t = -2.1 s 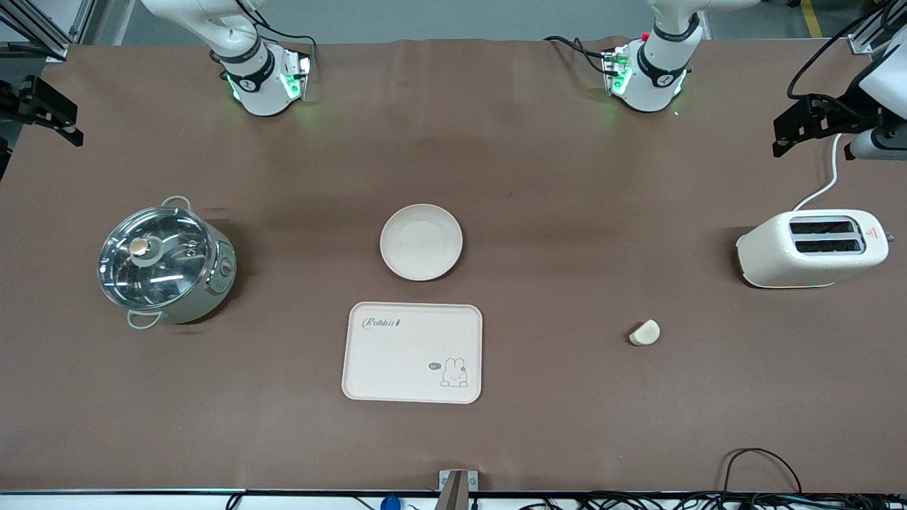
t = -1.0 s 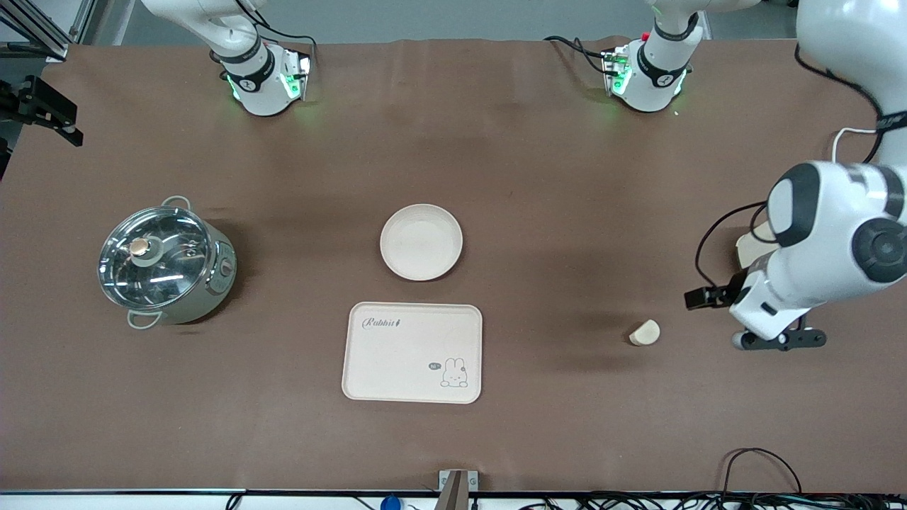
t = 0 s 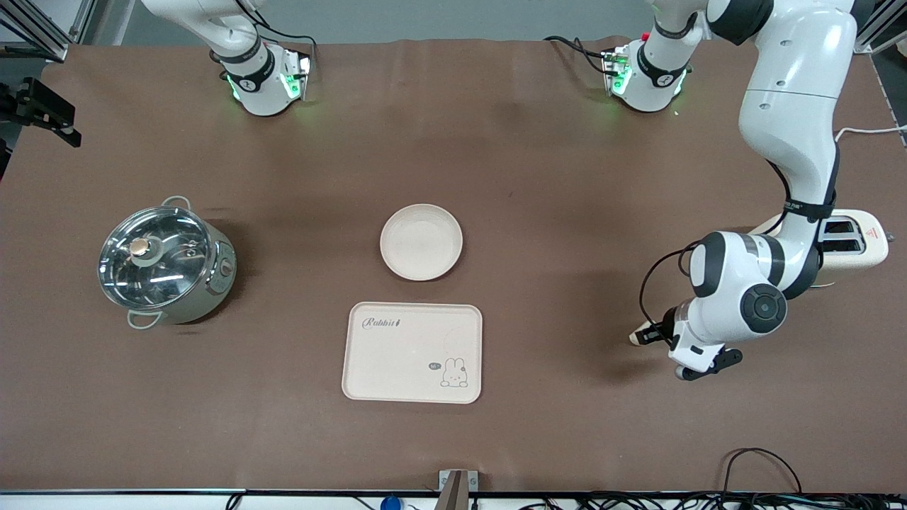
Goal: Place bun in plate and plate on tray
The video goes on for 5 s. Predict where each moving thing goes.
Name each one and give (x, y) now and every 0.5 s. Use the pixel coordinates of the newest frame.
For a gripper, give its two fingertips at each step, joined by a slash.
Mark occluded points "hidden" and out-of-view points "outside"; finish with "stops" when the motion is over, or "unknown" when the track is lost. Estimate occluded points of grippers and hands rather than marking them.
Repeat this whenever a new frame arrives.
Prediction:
small cream bun: (645, 333) (645, 333) (645, 333) (632, 335) (577, 319) (497, 282) hidden hidden (427, 244) stops
robot's left gripper: (641, 337)/(663, 328) (642, 339)/(654, 334) (646, 337)/(648, 336) (634, 338)/(636, 338) (582, 326)/(584, 325) (495, 284)/(497, 284) (444, 243)/(446, 242) (418, 234)/(426, 232) (414, 253)/(446, 241) (531, 306)/(570, 285) (663, 296)/(715, 280)
robot's right gripper: (7, 149)/(77, 142) (7, 149)/(77, 142) (8, 149)/(78, 141) (11, 149)/(81, 141) (11, 149)/(81, 141) (11, 149)/(81, 141) (39, 143)/(103, 131) (106, 180)/(160, 166) (214, 237)/(258, 227) (301, 263)/(342, 255) (350, 247)/(388, 243)

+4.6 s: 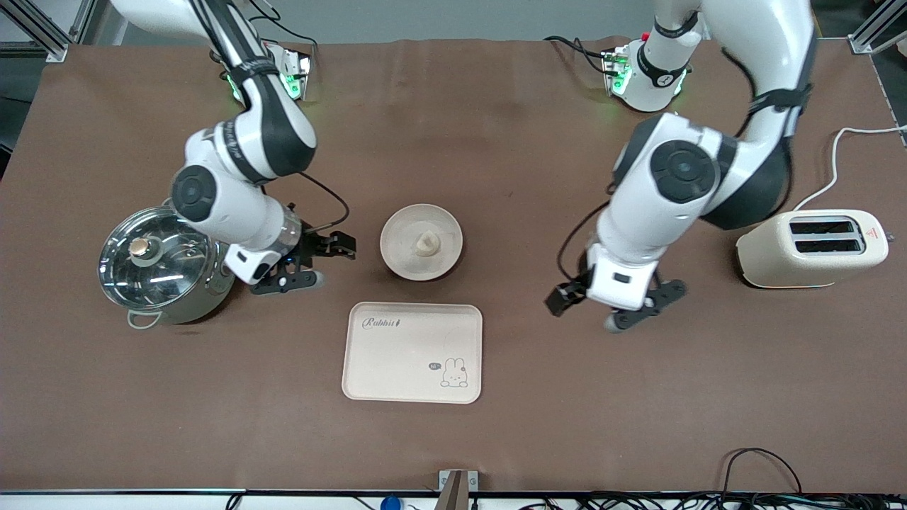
small cream bun: (427, 244) (427, 244) (427, 244) (427, 244) (427, 244) (426, 244) (427, 248) (443, 266) (435, 299) (419, 332) (416, 345)
round cream plate: (421, 242) (421, 242) (421, 242) (421, 242) (421, 242) (421, 243) (426, 245) (440, 263) (435, 295) (419, 329) (416, 342)
robot's left gripper: (553, 311)/(593, 289) (687, 287)/(741, 272) (768, 212)/(835, 205) (786, 176)/(854, 171) (786, 175)/(854, 171) (785, 174)/(852, 171) (783, 175)/(850, 172) (779, 173)/(845, 170) stops
robot's right gripper: (310, 263)/(350, 255) (356, 244)/(394, 241) (353, 238)/(389, 237) (357, 245)/(387, 245) (365, 246)/(392, 245) (381, 246)/(392, 245) (387, 246)/(390, 246) (403, 255)/(405, 255) (398, 285)/(401, 286) (378, 319)/(380, 319) (377, 333)/(379, 334)

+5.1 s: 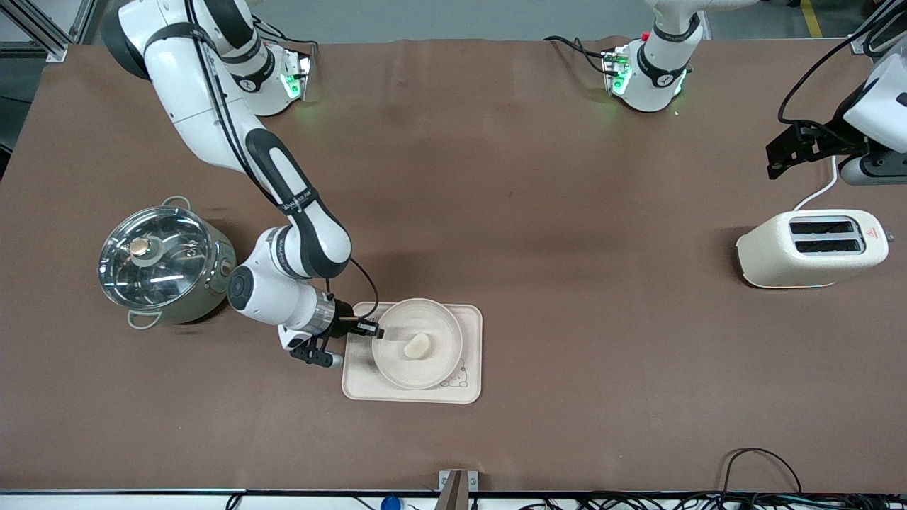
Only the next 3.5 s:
robot's left gripper: (773, 174)/(838, 172) (770, 178)/(835, 176) (766, 182)/(830, 181) (766, 182)/(830, 181) (766, 182)/(830, 181) (764, 181)/(827, 180) (763, 174)/(827, 173) (755, 171)/(820, 172)
robot's right gripper: (379, 334)/(381, 334) (375, 336)/(377, 337) (371, 337)/(377, 338) (356, 335)/(383, 339) (353, 325)/(381, 329) (295, 313)/(325, 315) (150, 270)/(197, 268) (30, 208)/(90, 210)

